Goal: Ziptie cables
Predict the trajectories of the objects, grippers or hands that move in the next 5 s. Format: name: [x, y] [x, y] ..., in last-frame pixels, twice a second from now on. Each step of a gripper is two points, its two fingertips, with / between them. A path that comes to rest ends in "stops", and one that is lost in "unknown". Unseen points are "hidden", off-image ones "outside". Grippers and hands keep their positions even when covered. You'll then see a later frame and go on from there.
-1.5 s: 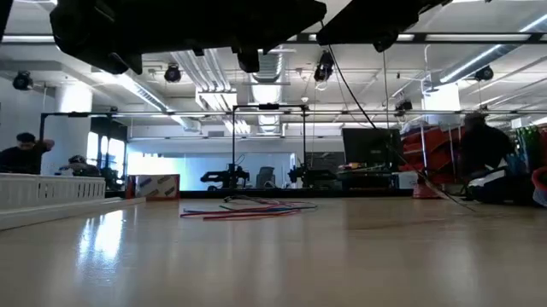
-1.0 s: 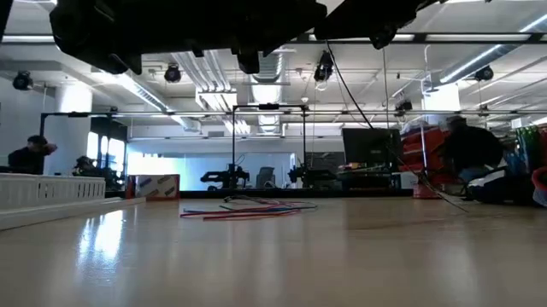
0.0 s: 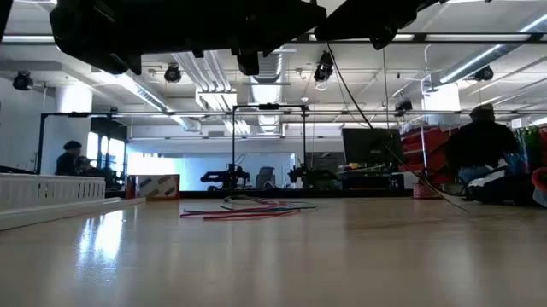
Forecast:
black zip tie: [378, 133] [379, 133] [380, 134] [364, 173] [350, 205] [342, 218] [341, 220] [343, 219] [354, 216] [359, 192] [359, 191]
bundle of red, blue and green cables: [250, 209] [250, 209] [250, 209] [250, 209] [250, 209] [250, 209] [252, 209] [271, 196] [331, 155] [376, 104] [402, 96]
left gripper: [327, 14]/[324, 10] [328, 16]/[325, 12] [329, 18]/[327, 14] [291, 61]/[289, 57] [251, 99]/[248, 94] [224, 117]/[222, 112] [221, 122]/[219, 117] [223, 121]/[220, 117] [240, 105]/[237, 101] [271, 78]/[268, 73] [275, 82]/[273, 78]
right gripper: [315, 37]/[316, 32] [323, 41]/[326, 32] [331, 45]/[335, 31] [330, 83]/[327, 73] [309, 130]/[298, 124] [268, 188]/[257, 186] [262, 203]/[257, 202] [277, 171]/[273, 170] [321, 101]/[318, 99] [360, 40]/[357, 37] [372, 24]/[369, 20]

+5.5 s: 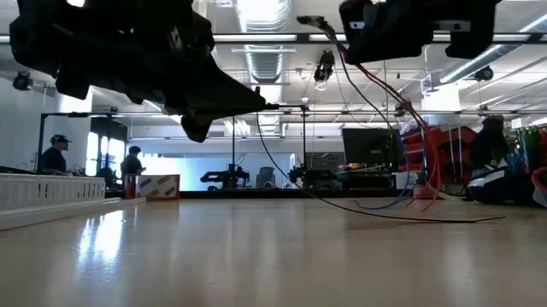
black zip tie: [346, 200] [346, 200] [355, 207] [356, 209] [355, 211] [355, 213] [356, 213] [357, 213] [359, 215] [368, 220] [368, 220]
bundle of red, blue and green cables: [393, 118] [400, 135] [368, 218] [368, 219] [367, 220] [366, 220] [346, 217] [346, 217] [349, 219] [350, 222] [352, 222]
left gripper: [265, 105]/[262, 101] [265, 106]/[262, 101] [259, 99]/[256, 95] [256, 105]/[253, 101] [253, 110]/[251, 106] [251, 115]/[249, 111] [252, 112]/[250, 108] stops
right gripper: [350, 63]/[345, 59] [335, 96]/[328, 92] [319, 107]/[295, 101] [429, 95]/[400, 101] [473, 158]/[448, 161] [517, 222]/[496, 220] [457, 197]/[450, 195] [456, 206]/[438, 199] [443, 207]/[421, 205] [432, 187]/[407, 179] [447, 220]/[431, 218]

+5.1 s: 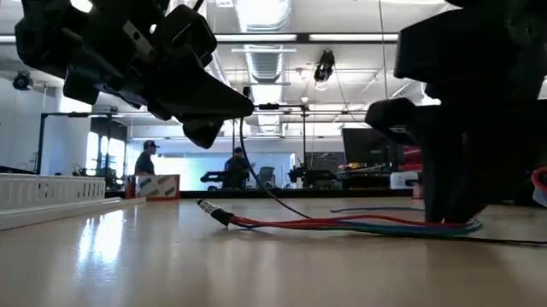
black zip tie: [368, 220] [373, 220] [376, 220] [388, 221] [398, 223] [407, 225] [415, 228] [414, 222] [409, 212] [420, 212] [457, 222]
bundle of red, blue and green cables: [352, 223] [361, 224] [363, 224] [363, 224] [363, 224] [363, 224] [363, 224] [361, 222] [358, 220] [353, 221] [350, 225]
left gripper: [254, 110]/[251, 106] [256, 105]/[253, 101] [262, 99]/[259, 95] [282, 102]/[280, 98] [298, 115]/[295, 110] [309, 134]/[307, 129] [321, 153]/[319, 148] [328, 159]/[326, 155] [331, 158]/[329, 153] [331, 154]/[329, 150] [333, 139]/[331, 134]
right gripper: [450, 227]/[436, 226] [430, 216]/[413, 209] [481, 226]/[453, 216] [528, 230]/[505, 222] outside outside outside outside [493, 212]/[462, 188] [488, 208]/[479, 201] [545, 241]/[538, 234]

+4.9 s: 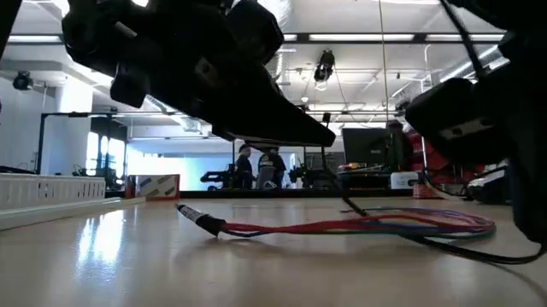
black zip tie: [457, 226] [457, 208] [446, 189] [453, 186] [466, 188] [468, 186] [463, 185] [450, 181] [456, 175] [466, 174] [465, 176]
left gripper: [333, 141]/[332, 136] [330, 133]/[327, 128] [337, 142]/[334, 136] [360, 139]/[357, 133] [365, 136]/[362, 130] [362, 130]/[359, 125] [363, 129]/[361, 123] [364, 129]/[361, 123] [366, 126]/[363, 120] [367, 120]/[365, 114] [367, 119]/[365, 113]
right gripper: [545, 247]/[537, 240] [545, 216]/[544, 210] [529, 188]/[521, 182] [517, 179]/[509, 174] [545, 194]/[545, 189] [545, 194]/[545, 189] [540, 184]/[538, 179] [502, 159]/[496, 155] [516, 145]/[507, 142] [541, 153]/[533, 150] [537, 159]/[528, 156]

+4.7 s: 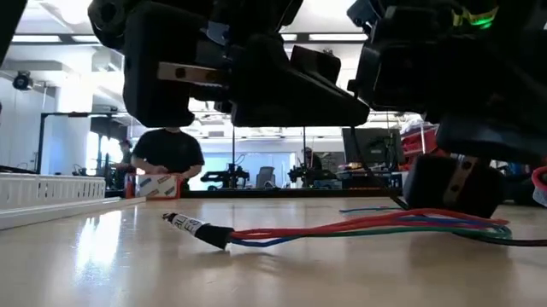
black zip tie: [468, 176] [463, 176] [458, 177] [444, 172] [427, 165] [425, 169] [423, 173] [421, 177] [419, 179] [419, 177] [427, 178]
left gripper: [368, 118]/[365, 112] [367, 120]/[365, 114] [367, 122]/[364, 116] [368, 118]/[365, 112] [370, 113]/[367, 107] [367, 126]/[364, 120] [364, 138]/[361, 133] [361, 151]/[358, 146] [360, 152]/[357, 147] [359, 152]/[356, 147] [358, 147]/[356, 144]
right gripper: [545, 160]/[537, 157] [531, 158]/[523, 155] [517, 156]/[509, 152] [488, 146]/[479, 143] [455, 135]/[446, 131] [421, 131]/[412, 126] [386, 127]/[378, 121] [352, 124]/[344, 115] [355, 143]/[348, 129] [353, 145]/[346, 129] [356, 146]/[349, 134]

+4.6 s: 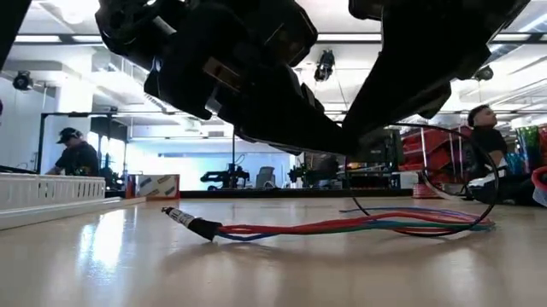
black zip tie: [419, 177] [429, 178] [439, 179] [447, 179] [444, 180] [444, 180] [443, 181] [446, 181] [444, 179] [435, 181] [423, 185]
bundle of red, blue and green cables: [340, 224] [340, 225] [339, 226] [338, 226] [338, 226] [338, 226] [338, 226] [338, 226] [334, 227] [330, 227] [329, 227]
left gripper: [359, 152]/[356, 147] [358, 146]/[356, 144] [358, 140]/[355, 141] [357, 137]/[353, 141] [358, 146]/[349, 153] [356, 149]/[348, 155] [367, 161]/[357, 165] [369, 159]/[364, 162] [374, 152]/[371, 153] [375, 155]/[372, 156] [364, 162]/[361, 164]
right gripper: [350, 144]/[343, 129] [357, 146]/[351, 135] [364, 148]/[359, 141] [370, 150]/[365, 146] [368, 151]/[364, 147] [368, 151]/[363, 147] [368, 153]/[363, 149] [373, 155]/[368, 151] [382, 153]/[377, 149] [387, 164]/[382, 160] [386, 175]/[380, 170]

